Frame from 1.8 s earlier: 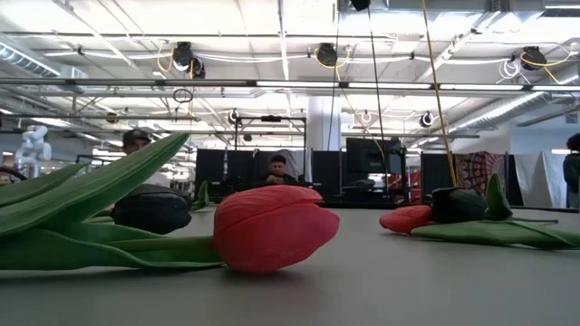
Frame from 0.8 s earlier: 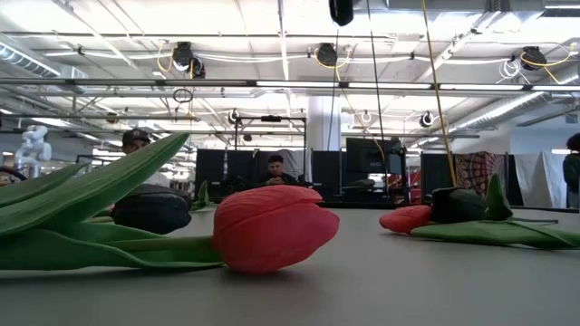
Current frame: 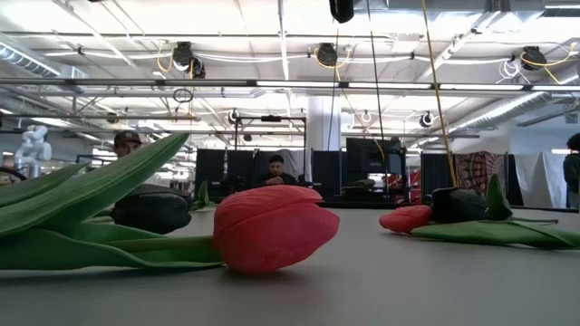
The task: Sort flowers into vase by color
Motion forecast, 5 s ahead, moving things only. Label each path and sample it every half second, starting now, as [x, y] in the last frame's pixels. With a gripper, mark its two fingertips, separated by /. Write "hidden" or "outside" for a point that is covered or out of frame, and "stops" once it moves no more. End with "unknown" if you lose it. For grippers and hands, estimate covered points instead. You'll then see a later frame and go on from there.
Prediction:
robot's left gripper: outside outside [152, 17]/[152, 17] [156, 62]/[161, 61] [139, 98]/[157, 98] [137, 144]/[156, 144] [143, 172]/[164, 171] [150, 188]/[171, 187] [151, 196]/[171, 196] [151, 210]/[171, 210] [151, 210]/[171, 210]
robot's right gripper: outside outside outside outside outside/[301, 8] outside/[304, 10] stops

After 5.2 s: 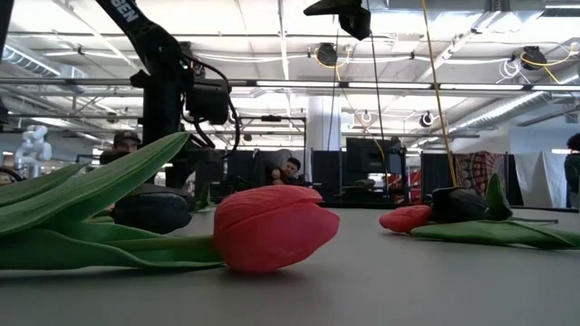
red tulip: [145, 209] [149, 206] [160, 197] [173, 176] [177, 137] [175, 87] [136, 41] hidden hidden hidden [23, 14]
robot's left gripper: [151, 210]/[170, 210] [160, 211]/[163, 210] [177, 197]/[179, 197] [193, 170]/[194, 170] [199, 132]/[201, 131] [204, 77]/[205, 75] [194, 6]/[195, 4] outside outside outside outside

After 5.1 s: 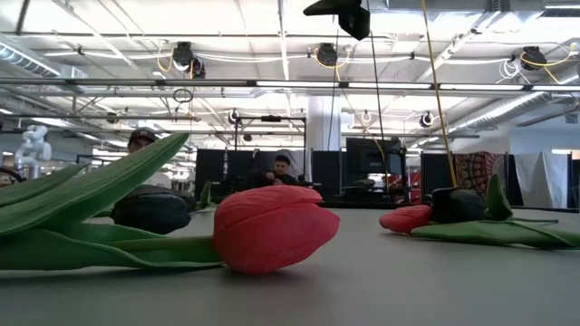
red tulip: [23, 14] [5, 13] hidden hidden hidden hidden hidden hidden hidden hidden hidden

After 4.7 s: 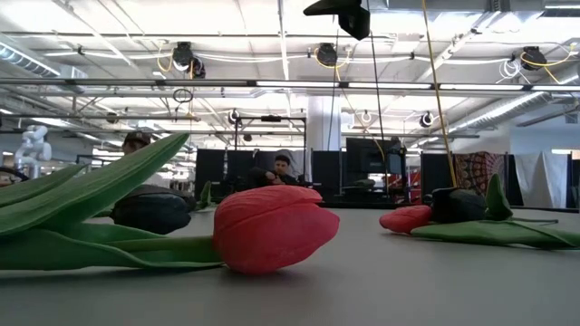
robot's left gripper: outside outside outside outside outside outside [186, 5]/outside [193, 31]/[197, 20] [188, 76]/[186, 70] [184, 114]/[190, 108] [170, 138]/[186, 134]

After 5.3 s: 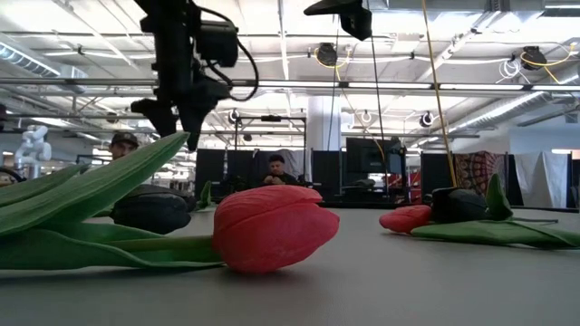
black tulip: [203, 201] [203, 201] [203, 201] [203, 201] [203, 201] [203, 201] [203, 201] [204, 201] [206, 197] [212, 150] [219, 94]
robot's left gripper: [173, 152]/[192, 150] [183, 180]/[205, 178] [189, 189]/[212, 189] [195, 195]/[218, 194] [188, 199]/[211, 199] [190, 208]/[213, 208] [191, 211]/[210, 211] [204, 210]/[205, 210] [204, 208]/[205, 208] [207, 178]/[208, 178] [216, 124]/[217, 124]

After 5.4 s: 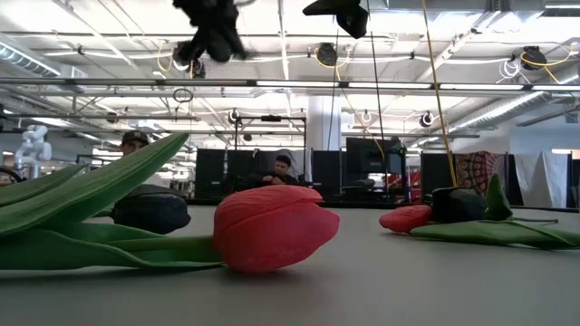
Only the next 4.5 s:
black tulip: [225, 49] [250, 35] [276, 21] [304, 17] [328, 15] [324, 15] [334, 16] [343, 18] [352, 23] [352, 23]
robot's left gripper: [243, 55]/[244, 54] [247, 14]/[247, 13] outside outside outside outside outside outside outside outside
robot's right gripper: outside/[304, 12] outside/[303, 10] outside outside outside outside outside outside outside outside

